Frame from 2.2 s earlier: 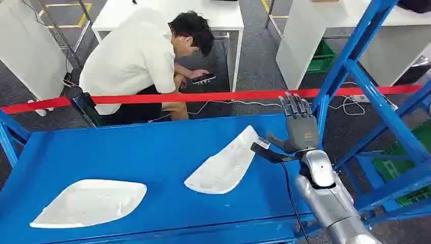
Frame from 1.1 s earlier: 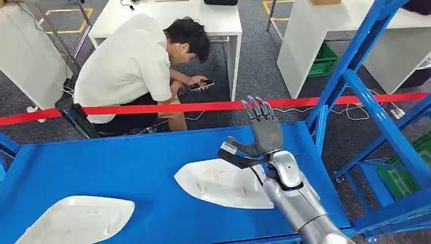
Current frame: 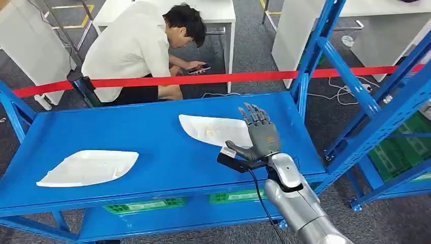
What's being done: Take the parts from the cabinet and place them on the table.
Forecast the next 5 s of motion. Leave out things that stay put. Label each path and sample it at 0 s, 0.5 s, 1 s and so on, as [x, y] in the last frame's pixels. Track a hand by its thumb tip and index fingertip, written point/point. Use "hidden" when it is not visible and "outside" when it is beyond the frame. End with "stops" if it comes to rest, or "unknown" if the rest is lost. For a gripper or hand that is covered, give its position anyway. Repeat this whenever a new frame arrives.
white curved plastic part: [217, 131] [213, 128] [218, 124] [223, 120] [226, 118] [225, 117] stops
right robot hand: [227, 142]/[240, 108] [232, 149]/[243, 120] [241, 156]/[249, 128] [244, 157]/[248, 126] [241, 152]/[241, 119] [233, 154]/[229, 120] [222, 157]/[213, 131] [224, 148]/[222, 135] [223, 142]/[220, 118] [222, 135]/[218, 102] [232, 147]/[228, 114]

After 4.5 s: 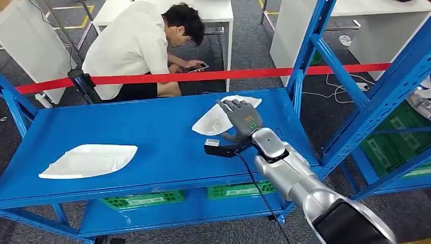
white curved plastic part: [225, 115] [224, 115] [225, 115] [225, 115] [226, 115] [226, 115] [227, 114] [228, 114] [216, 115] [224, 117] [223, 121]
smartphone: [197, 67] [197, 67] [197, 65] [199, 62] [200, 59] [202, 61] [204, 63] [205, 65] [197, 65] [201, 67] [201, 68]
right robot hand: [222, 135]/[218, 102] [232, 147]/[228, 114] [235, 152]/[229, 119] [235, 151]/[224, 120] [234, 150]/[219, 121] [233, 151]/[215, 122] [227, 153]/[209, 125] [221, 156]/[201, 128] [220, 156]/[202, 126] [225, 151]/[210, 120] [230, 149]/[217, 117]
seated person's left hand: [203, 62]/[201, 69] [203, 62]/[201, 69] [203, 59]/[201, 66] [203, 55]/[202, 62] [203, 50]/[203, 57] [204, 56]/[201, 61] [206, 59]/[204, 64] [209, 62]/[207, 67] [201, 62]/[199, 67] stops
seated person's right hand: [181, 68]/[178, 75] [180, 68]/[177, 75] [184, 69]/[181, 77] [190, 72]/[189, 81] [196, 74]/[196, 84] [211, 66]/[213, 72] [213, 65]/[218, 69] [212, 67]/[219, 69] [204, 67]/[209, 70] [208, 68]/[214, 71] [208, 69]/[215, 73]

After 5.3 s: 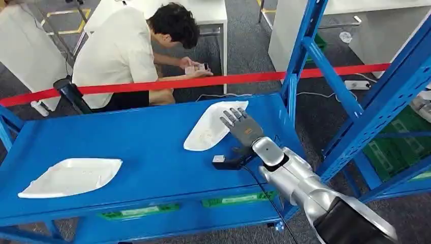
white curved plastic part: [213, 125] [223, 138] [215, 142] [217, 142] [221, 142] [225, 140] [238, 129] [274, 97] [271, 79] [225, 56] [201, 65]
smartphone: [197, 69] [200, 75] [198, 78] [198, 78] [198, 78] [198, 78] [199, 78] [200, 76] [199, 75] [198, 74] hidden
right robot hand: [233, 150]/[221, 118] [227, 156]/[219, 121] [226, 156]/[219, 123] [222, 160]/[216, 133] [216, 164]/[210, 146] [213, 164]/[209, 150] [221, 149]/[219, 135] [250, 115]/[253, 101] [246, 99]/[249, 84] [199, 79]/[203, 62] [177, 89]/[180, 72]
seated person's left hand: [200, 63]/[196, 69] [203, 69]/[199, 74] [201, 72]/[196, 77] [201, 73]/[196, 78] [201, 73]/[196, 78] [201, 73]/[197, 78] [202, 73]/[197, 78] [204, 72]/[199, 77] [202, 71]/[197, 75] [200, 70]/[195, 75] outside
seated person's right hand: [206, 70]/[213, 74] [209, 77]/[216, 81] [207, 79]/[215, 83] [207, 80]/[215, 84] [207, 80]/[215, 84] [207, 80]/[216, 84] [207, 79]/[215, 83] [207, 76]/[214, 80] [205, 76]/[213, 79] [203, 75]/[211, 79] outside

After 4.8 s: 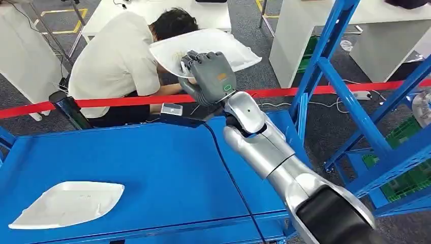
white curved plastic part: [205, 53] [195, 82] [208, 89] [213, 92] [189, 83] [197, 86] [212, 93] [200, 92] [196, 87] [225, 66] [253, 44]
smartphone: hidden hidden hidden [193, 65] [197, 59] [198, 54] [199, 47] [203, 41] [205, 36] hidden hidden
right robot hand: [180, 78]/[183, 60] [172, 104]/[175, 90] [185, 111]/[189, 96] [189, 114]/[193, 99] [167, 107]/[169, 91] [174, 109]/[177, 94] [188, 113]/[192, 100] [176, 114]/[180, 99] [172, 109]/[176, 93] [198, 86]/[203, 71] [224, 62]/[230, 48]
seated person's left hand: outside outside outside [196, 59]/[192, 65] [199, 54]/[195, 59] [199, 49]/[196, 54] [202, 42]/[198, 46] [203, 35]/[200, 39] [205, 30]/[201, 34] outside outside
seated person's right hand: outside outside outside [199, 66]/[207, 70] outside outside [201, 50]/[208, 53] [206, 45]/[214, 47] [210, 39]/[218, 42] [209, 35]/[216, 37] [207, 30]/[215, 32]

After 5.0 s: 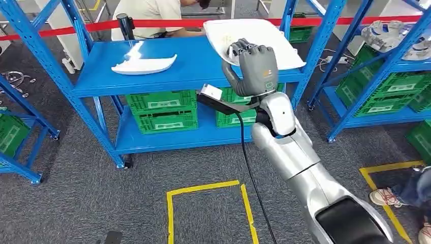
white curved plastic part: [253, 44] [260, 47] [281, 24] [285, 20] [331, 10] [377, 0] [401, 3] hidden hidden hidden [428, 81]
right robot hand: [224, 62]/[230, 48] [230, 64]/[237, 51] [249, 37]/[258, 24] [251, 32]/[260, 20] [290, 19]/[304, 10] [329, 5]/[348, 0] [377, 15]/[394, 0] outside outside outside [422, 113]/[430, 98]
seated person's right hand: [207, 30]/[215, 32] [213, 27]/[220, 30] [215, 27]/[222, 30] [214, 27]/[221, 30] [192, 27]/[198, 29] [169, 26]/[176, 28] [139, 30]/[146, 32] [101, 38]/[108, 40] [69, 47]/[77, 48] outside outside

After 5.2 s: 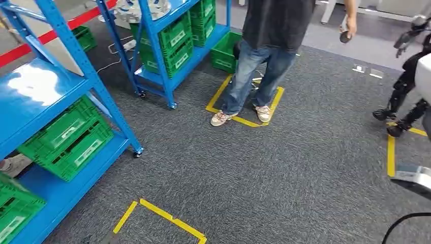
white curved plastic part: [430, 80] hidden [430, 145] hidden hidden [424, 111] [403, 123] [400, 95] [396, 67] [393, 39] [367, 35]
right robot hand: [426, 117]/[430, 101] [426, 155]/[430, 140] [419, 171]/[430, 156] [422, 181]/[430, 168] [420, 156]/[430, 145] [418, 130]/[430, 123] [383, 131]/[425, 131] [375, 114]/[406, 107] [367, 98]/[387, 83] [360, 81]/[368, 59] [339, 74]/[339, 50]
standing person's hand: [348, 36]/[352, 38] [315, 32]/[319, 34] [272, 20]/[276, 22] [240, 19]/[244, 20] [206, 20]/[210, 22] [172, 21]/[176, 24] [132, 28]/[137, 31] [90, 42]/[95, 46] [49, 56]/[53, 61] [7, 69]/[11, 75] outside

